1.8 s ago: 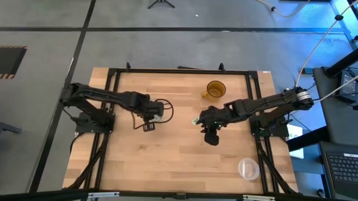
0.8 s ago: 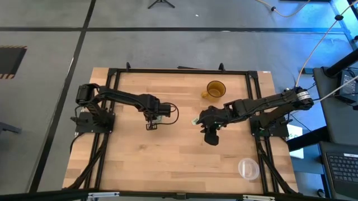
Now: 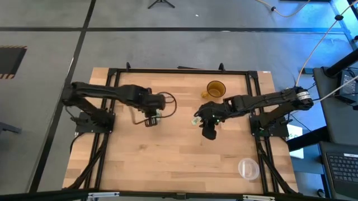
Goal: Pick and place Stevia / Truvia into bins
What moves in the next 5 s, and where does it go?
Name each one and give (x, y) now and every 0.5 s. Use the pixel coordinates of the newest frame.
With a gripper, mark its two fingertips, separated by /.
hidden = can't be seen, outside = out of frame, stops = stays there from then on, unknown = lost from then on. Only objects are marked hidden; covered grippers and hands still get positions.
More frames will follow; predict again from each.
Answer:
green sweetener packet: (196, 120) (195, 122) (196, 122) (193, 123) (193, 134) (193, 138) (193, 139) stops
robot's left gripper: (154, 109)/(154, 112) (167, 114)/(167, 117) (174, 118)/(174, 121) (174, 118)/(175, 121) (179, 133)/(179, 136) (190, 137)/(189, 141) (191, 136)/(189, 141) (189, 137)/(187, 141) (194, 139)/(191, 143) (193, 139)/(192, 141) (191, 139)/(191, 140)
robot's right gripper: (200, 128)/(201, 123) (196, 125)/(196, 120) (197, 122)/(198, 119) (196, 125)/(196, 124) (196, 136)/(196, 136) (196, 138)/(196, 138) stops

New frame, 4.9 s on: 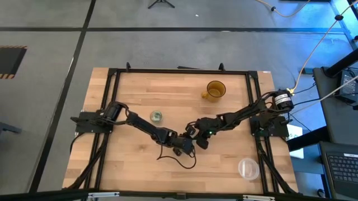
green sweetener packet: (192, 141) hidden hidden (157, 118) stops
robot's left gripper: (192, 140)/(192, 140) (186, 137)/(186, 137) (173, 131)/(173, 131) (154, 117)/(154, 117) (156, 114)/(156, 114) (155, 116)/(155, 116) (155, 114)/(155, 117) (155, 107)/(156, 110) (149, 97)/(149, 100) (138, 98)/(139, 100) (131, 97)/(131, 98)
robot's right gripper: (195, 139)/(195, 139) (195, 134)/(196, 130) (195, 128)/(196, 124) (195, 128)/(196, 123) (195, 126)/(196, 122) (195, 125)/(196, 121) (195, 126)/(196, 121) (197, 125)/(198, 121) (208, 116)/(208, 111) (220, 114)/(219, 109) (227, 112)/(225, 108)

